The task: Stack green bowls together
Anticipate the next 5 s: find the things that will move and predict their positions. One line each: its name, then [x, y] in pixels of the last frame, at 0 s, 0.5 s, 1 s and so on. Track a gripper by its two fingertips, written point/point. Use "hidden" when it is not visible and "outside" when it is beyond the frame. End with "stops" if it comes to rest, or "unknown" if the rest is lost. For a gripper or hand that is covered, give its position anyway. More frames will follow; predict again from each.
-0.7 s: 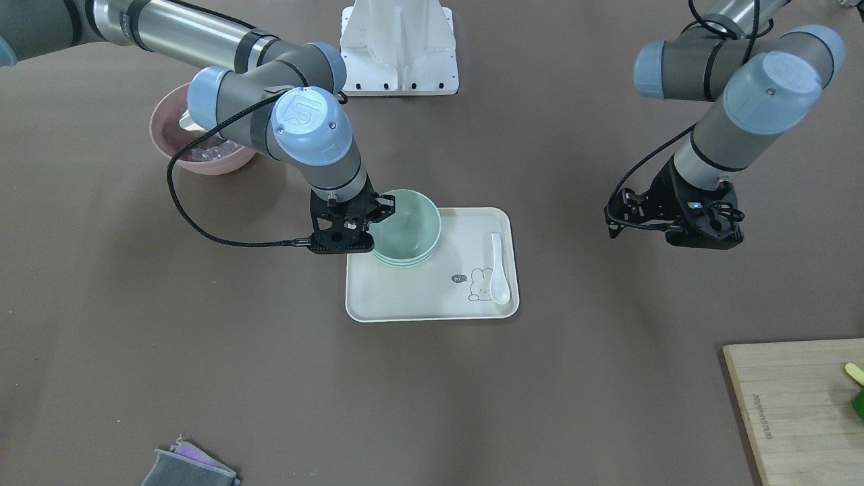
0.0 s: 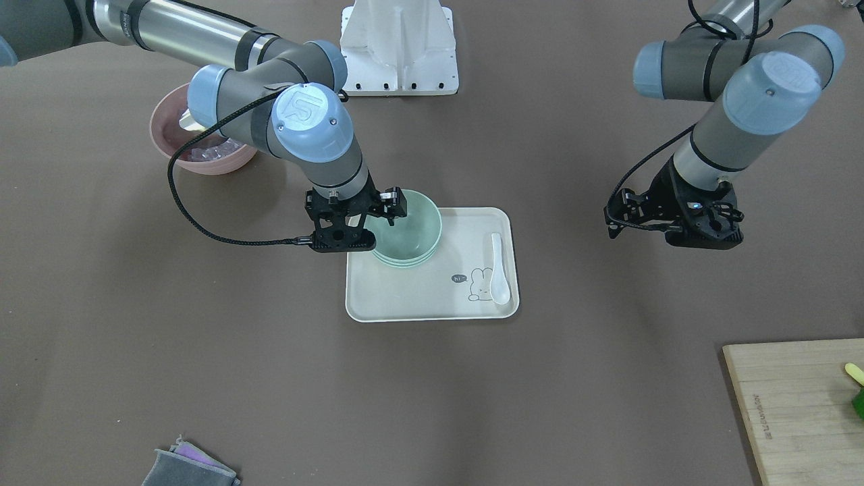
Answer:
robot's left gripper: [664, 238]/[612, 234] [683, 240]/[630, 237] [738, 245]/[682, 242] [849, 246]/[786, 242] outside outside outside outside stops
robot's right gripper: [392, 226]/[343, 228] [375, 231]/[322, 232] [282, 233]/[223, 235] [105, 257]/[37, 264] outside outside outside outside outside outside outside

